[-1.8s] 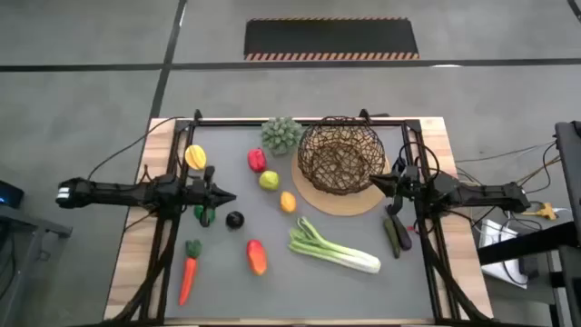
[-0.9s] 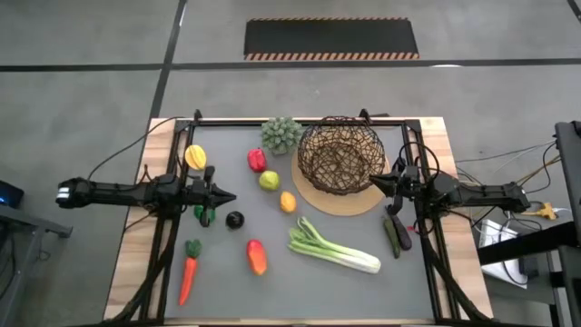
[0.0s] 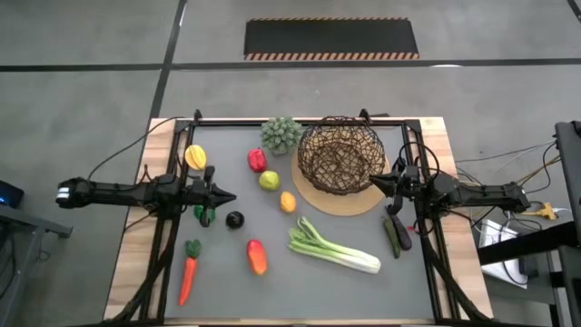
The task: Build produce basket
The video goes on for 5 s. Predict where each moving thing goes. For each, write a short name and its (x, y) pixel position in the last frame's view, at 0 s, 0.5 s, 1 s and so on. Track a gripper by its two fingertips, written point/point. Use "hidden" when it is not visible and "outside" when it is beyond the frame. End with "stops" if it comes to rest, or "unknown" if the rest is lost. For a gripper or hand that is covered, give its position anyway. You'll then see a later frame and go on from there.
robot's left gripper: (237, 199)/(237, 199) (237, 194)/(237, 194) (224, 179)/(224, 179) (232, 180)/(232, 180) (253, 191)/(253, 191) (236, 224)/(236, 224) (226, 223)/(232, 229) (223, 214)/(235, 227) (229, 214)/(240, 227) (232, 215)/(239, 224) (278, 197)/(285, 205)
robot's right gripper: (367, 181)/(367, 180) (366, 184)/(366, 183) (367, 182)/(367, 182) (367, 181)/(367, 180) (370, 175)/(371, 171) (371, 177)/(373, 166) (370, 179)/(374, 163) stops

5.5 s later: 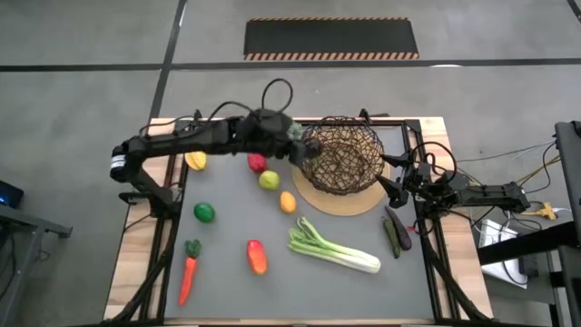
dark round fruit: (311, 148) (331, 150) (350, 148) (362, 147) (371, 148) (371, 151) (369, 151) (367, 150) (366, 149) stops
robot's left gripper: (304, 147)/(312, 151) (326, 150)/(333, 150) (341, 149)/(346, 150) (358, 141)/(358, 148) (365, 147)/(366, 158) (365, 148)/(366, 159) (365, 148)/(365, 159) (364, 148)/(364, 159) (359, 146)/(360, 157) (358, 145)/(359, 155) (358, 146)/(359, 161)
robot's right gripper: (371, 177)/(376, 160) (370, 177)/(375, 160) (369, 179)/(375, 161) (376, 172)/(384, 153) (376, 172)/(384, 151) (361, 168)/(369, 146) (356, 165)/(362, 148) (358, 164)/(363, 150) (361, 163)/(369, 142) (362, 159)/(370, 141) (362, 157)/(368, 144)

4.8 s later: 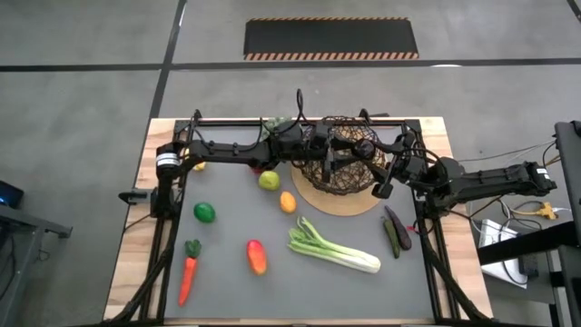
dark round fruit: (364, 149) (359, 149) (355, 145) hidden hidden hidden hidden (347, 148) stops
robot's left gripper: (358, 145)/(359, 156) (344, 148)/(342, 169) (303, 159)/(302, 185) (284, 158)/(283, 184) (284, 158)/(282, 184) (284, 158)/(282, 184) (284, 158)/(282, 184) (284, 158)/(282, 184) (284, 170)/(283, 193) (274, 178)/(275, 199) (272, 171)/(272, 190)
robot's right gripper: (363, 157)/(369, 144) (356, 154)/(362, 142) (351, 149)/(357, 137) (354, 156)/(355, 145) (337, 153)/(339, 144) (333, 153)/(338, 145) (329, 154)/(337, 144) (329, 151)/(338, 138) (335, 154)/(344, 138) (344, 176)/(349, 158) (346, 182)/(352, 165)

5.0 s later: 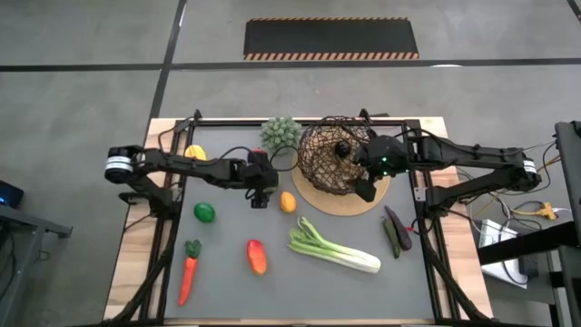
yellow-green pear: (269, 181) (269, 181) (271, 178) (278, 170) (284, 162) (291, 156) (294, 150) (295, 147) (295, 146) (295, 145) (302, 145)
robot's left gripper: (272, 171)/(272, 190) (269, 171)/(270, 188) (270, 173)/(271, 186) (272, 164)/(276, 177) (278, 158)/(279, 162) (287, 157)/(286, 155) (288, 152)/(288, 149) (290, 149)/(290, 147) (290, 150)/(290, 148) stops
robot's right gripper: (346, 182)/(352, 165) (347, 183)/(352, 166) (347, 183)/(352, 166) (337, 190)/(337, 170) (322, 187)/(324, 164) (313, 173)/(320, 152) (303, 168)/(312, 149) (295, 159)/(307, 142) (297, 156)/(305, 145) (297, 156)/(305, 145) (304, 156)/(311, 145)

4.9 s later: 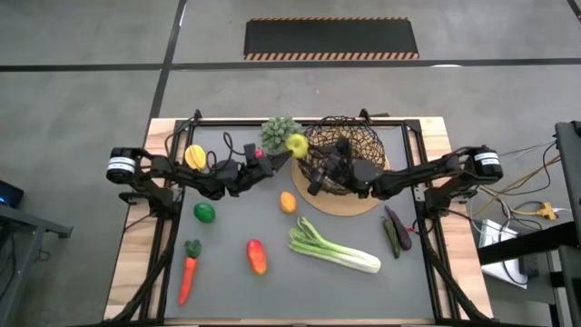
yellow-green pear: (297, 145) (321, 143) (329, 142) (327, 144) (327, 147) (328, 148) (328, 148) (327, 148) (323, 150) (319, 153) (319, 153)
robot's left gripper: (292, 152)/(293, 152) (288, 151)/(289, 150) (285, 145)/(283, 145) (284, 142)/(282, 143) (284, 141)/(282, 143) (284, 141)/(282, 143) (284, 141)/(283, 144) (284, 140)/(283, 144) (284, 140)/(283, 144) (291, 156)/(286, 164) (292, 191)/(291, 204)
robot's right gripper: (300, 156)/(308, 145) (325, 152)/(332, 142) (329, 150)/(337, 142) (326, 153)/(334, 146) (326, 155)/(335, 146) (328, 154)/(340, 144) (328, 141)/(331, 138) (330, 144)/(330, 144) (328, 139)/(328, 139) (332, 141)/(332, 141) (338, 153)/(338, 153)

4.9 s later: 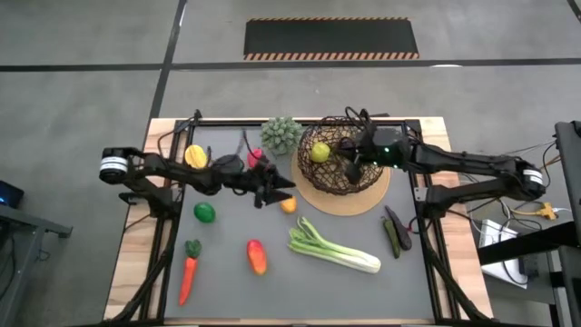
small orange fruit: (288, 202) (288, 202) (288, 202) (288, 202) (288, 202) hidden (295, 203) (298, 199) (304, 193) (308, 188) (311, 187)
robot's left gripper: (295, 187)/(293, 197) (288, 187)/(283, 207) (292, 194)/(283, 210) (293, 195)/(281, 209) (294, 200)/(282, 213) (292, 201)/(285, 211) (298, 201)/(293, 212) (303, 186)/(303, 201) (304, 182)/(304, 198) (315, 179)/(317, 195) (317, 177)/(319, 193)
robot's right gripper: (337, 150)/(337, 150) (341, 159)/(341, 159) (342, 163)/(342, 162) (343, 164)/(343, 164) (343, 164)/(343, 164) (343, 166)/(343, 166) (341, 170)/(341, 170) (334, 185)/(334, 183) (325, 195)/(324, 176) (315, 199)/(314, 180) (314, 200)/(313, 182)

